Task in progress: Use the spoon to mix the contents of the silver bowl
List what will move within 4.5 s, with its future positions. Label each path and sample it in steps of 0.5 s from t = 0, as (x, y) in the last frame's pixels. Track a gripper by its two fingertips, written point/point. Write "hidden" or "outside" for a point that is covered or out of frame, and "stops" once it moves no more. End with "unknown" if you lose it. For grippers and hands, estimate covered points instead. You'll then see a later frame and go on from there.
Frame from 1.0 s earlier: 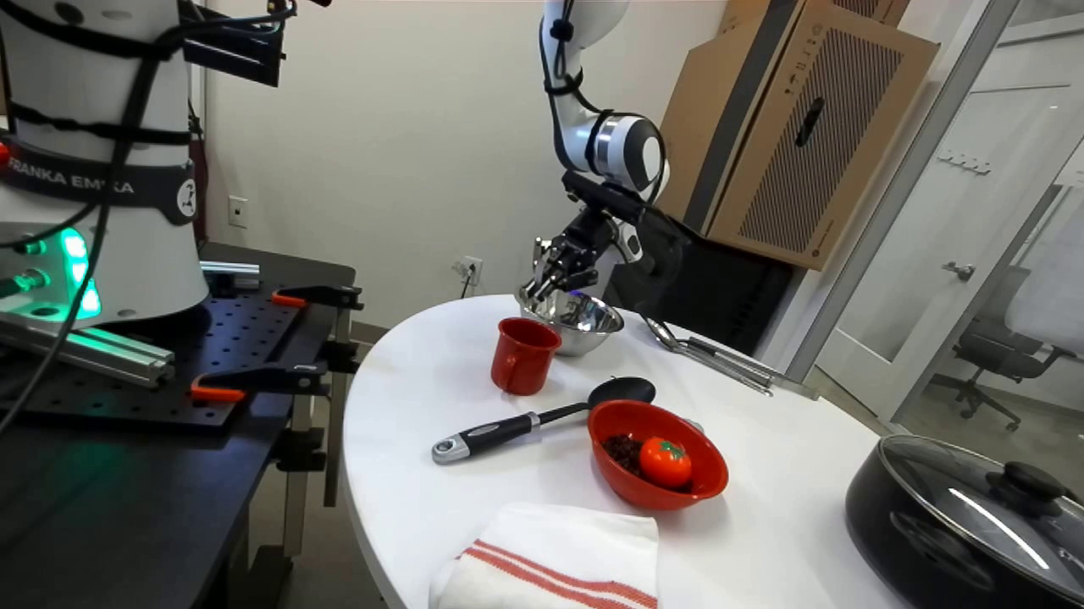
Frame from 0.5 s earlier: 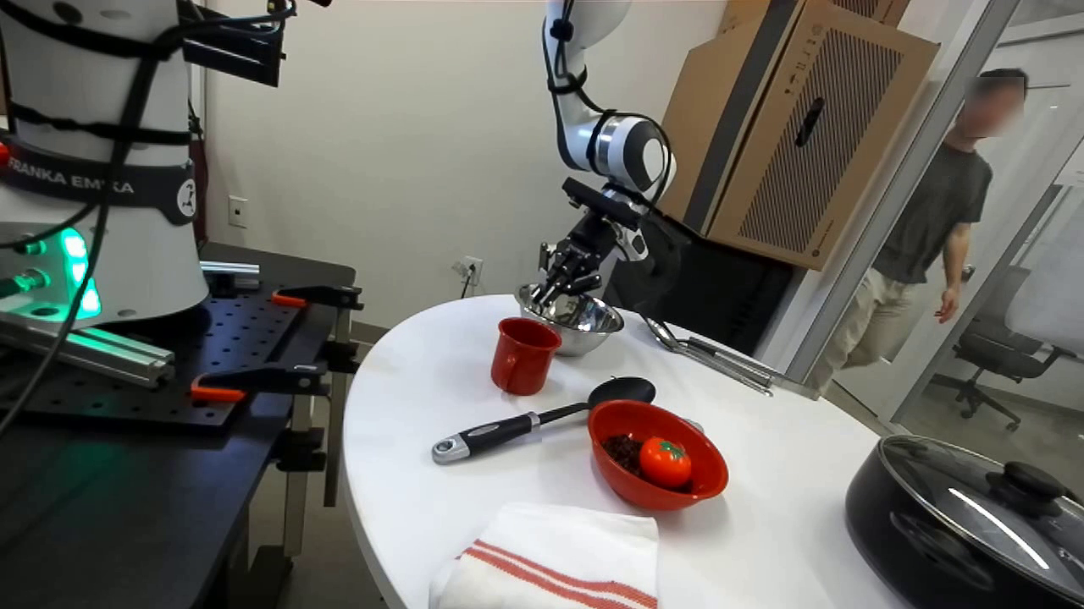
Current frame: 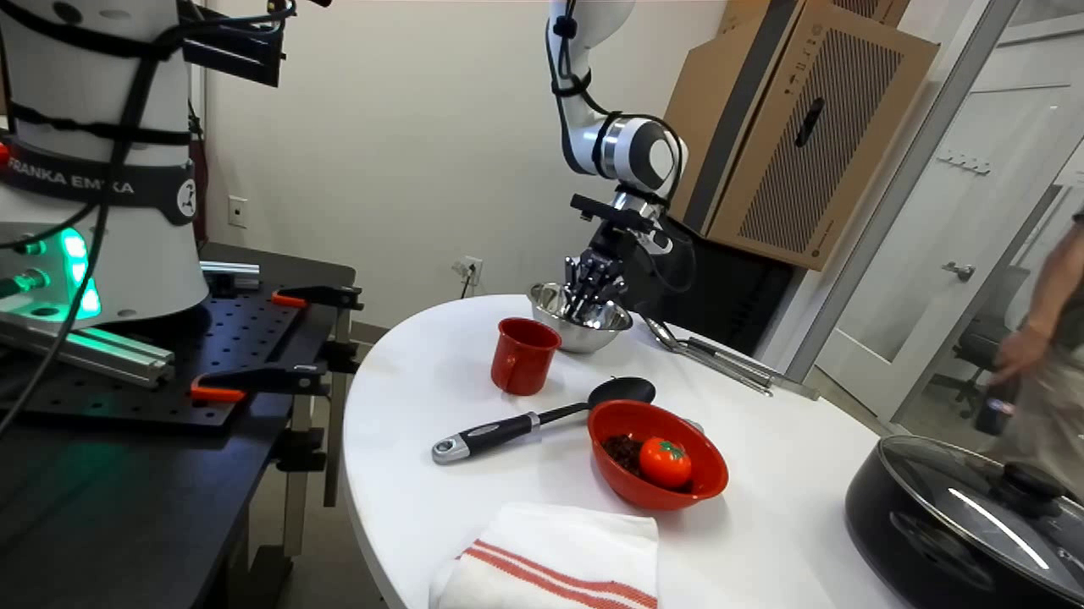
small metal spoon: (569, 316) (570, 315) (550, 309) (543, 309) (550, 313) (562, 318) stops
gripper: (575, 321)/(570, 318) (583, 324)/(578, 322) (556, 309)/(551, 306) (545, 308)/(539, 305) (552, 315)/(547, 313) (567, 321)/(561, 319) (575, 323)/(566, 319) (585, 325)/(551, 312) (602, 307)/(557, 290) (618, 284)/(578, 264)

